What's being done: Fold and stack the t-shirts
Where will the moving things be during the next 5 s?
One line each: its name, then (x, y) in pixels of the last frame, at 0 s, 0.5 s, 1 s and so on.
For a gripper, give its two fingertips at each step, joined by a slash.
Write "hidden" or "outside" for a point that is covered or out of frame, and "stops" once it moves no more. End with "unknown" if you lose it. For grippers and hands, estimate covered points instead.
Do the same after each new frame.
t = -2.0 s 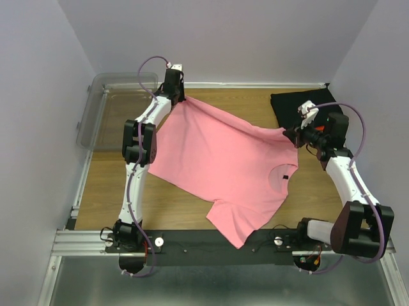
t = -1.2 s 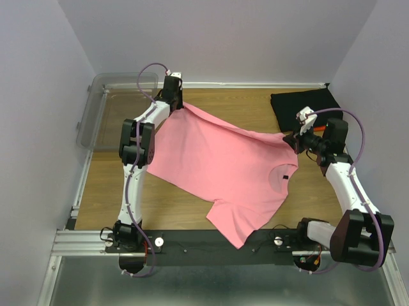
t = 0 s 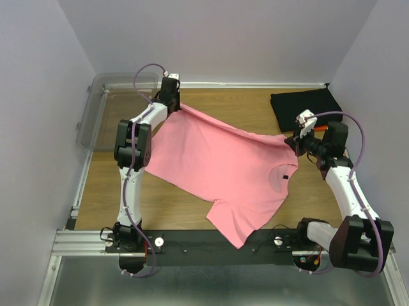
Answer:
robot's left gripper: (173, 106)/(173, 106) (173, 107)/(173, 107) (171, 108)/(171, 108) (164, 105)/(170, 105) (162, 91)/(168, 91) (161, 70)/(168, 69) (163, 84)/(170, 84) (158, 104)/(166, 105) (156, 120)/(164, 121) (156, 127)/(164, 129) (154, 129)/(161, 131)
robot's right gripper: (285, 140)/(285, 140) (285, 141)/(285, 141) (285, 141)/(285, 141) (285, 143)/(285, 143) (284, 144)/(284, 144) (284, 149)/(284, 149) (283, 154)/(283, 154) (279, 159)/(279, 159) (275, 162)/(275, 162) (264, 177)/(265, 173) (258, 151)/(265, 144)

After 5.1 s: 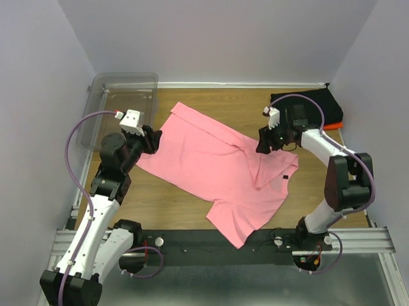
robot's right gripper: (256, 150)/(264, 145) (255, 153)/(263, 151) (255, 155)/(258, 154) (254, 157)/(254, 157) (245, 159)/(245, 159) (226, 163)/(233, 154) (287, 151)/(303, 150) (291, 158)/(300, 160) (300, 161)/(300, 161) (298, 156)/(307, 159) (297, 157)/(298, 158)

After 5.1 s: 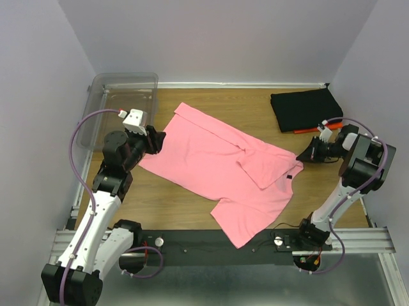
pink t-shirt: (226, 168) (238, 166) (245, 165) (247, 164) (247, 164) (247, 164) (247, 164) (245, 164) stops
robot's left gripper: (155, 130)/(165, 132) (156, 130)/(165, 132) (162, 149)/(170, 147) (167, 175)/(174, 170) (161, 170)/(167, 165) (161, 166)/(161, 166) (161, 165)/(161, 165) (156, 158)/(156, 158) (157, 142)/(157, 142) (156, 141)/(156, 141) (157, 135)/(157, 135)
robot's right gripper: (297, 159)/(297, 159) (313, 151)/(313, 151) (317, 150)/(323, 151) (289, 158)/(303, 146) (260, 195)/(257, 175) (257, 220)/(251, 206) (263, 231)/(254, 217) (256, 233)/(251, 225) (254, 233)/(249, 225) (256, 239)/(251, 232) (256, 240)/(253, 234)

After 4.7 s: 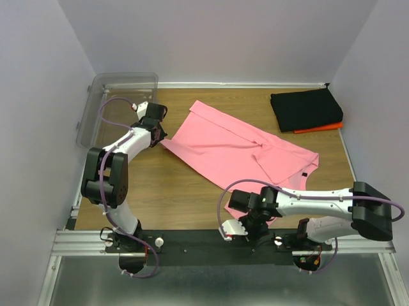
pink t-shirt: (243, 163) (243, 163) (243, 162) (239, 159) (235, 158) (234, 159) (235, 163) stops
robot's left gripper: (157, 138)/(157, 138) (156, 135)/(156, 135) (158, 138)/(158, 138) (159, 147)/(159, 147) (158, 148)/(158, 148) (157, 148)/(157, 148) (158, 146)/(158, 146) (155, 128)/(169, 127) (184, 89)/(195, 90) (191, 100)/(198, 101) (191, 107)/(197, 107)
robot's right gripper: (256, 239)/(251, 232) (255, 239)/(252, 234) (249, 233)/(249, 233) (245, 217)/(245, 217) (266, 202)/(266, 202) (269, 209)/(269, 209) (256, 213)/(256, 213) (259, 189)/(265, 166) (304, 158)/(319, 156) (302, 160)/(314, 160) (302, 159)/(314, 160)

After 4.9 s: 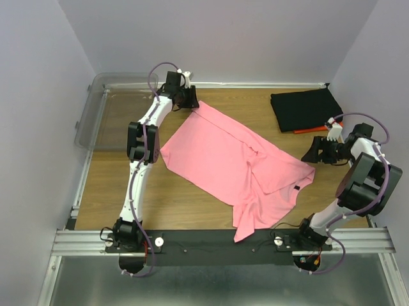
pink t-shirt: (235, 166) (235, 166) (233, 167) (232, 167) (230, 167) (230, 167) (233, 167) (242, 154) (246, 146) (248, 141) (248, 140)
robot's left gripper: (191, 107)/(198, 107) (194, 110)/(197, 110) (192, 115)/(192, 115) (184, 114)/(184, 114) (184, 112)/(184, 112) (184, 111)/(184, 111) (184, 110)/(184, 110) (183, 106)/(183, 106) (182, 103)/(182, 103) (178, 103)/(178, 103) (177, 102)/(177, 102)
robot's right gripper: (302, 159)/(314, 159) (302, 159)/(314, 159) (304, 159)/(315, 160) (305, 157)/(315, 159) (301, 156)/(309, 158) (301, 161)/(308, 162) (307, 162)/(307, 162) (312, 126)/(312, 126) (312, 111)/(312, 111) (307, 100)/(307, 100) (303, 97)/(305, 97)

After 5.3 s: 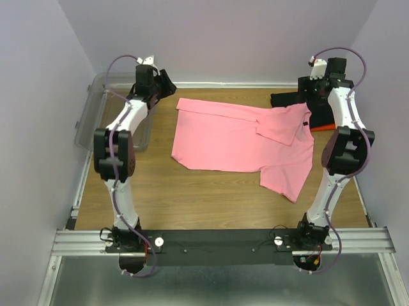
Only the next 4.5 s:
robot's left gripper: (165, 90)/(174, 87) (165, 143)/(175, 139) (167, 148)/(179, 144) (167, 157)/(178, 152) (171, 161)/(181, 155) (177, 157)/(187, 151) (180, 163)/(180, 163) (176, 167)/(176, 167) (168, 167)/(183, 162) (168, 173)/(179, 167)
robot's right gripper: (296, 101)/(310, 99) (282, 161)/(292, 146) (288, 147)/(302, 142) (283, 143)/(295, 137) (286, 153)/(295, 149) (289, 155)/(300, 153) (290, 154)/(301, 151) (292, 165)/(301, 157) (291, 195)/(291, 182) (288, 195)/(288, 182)

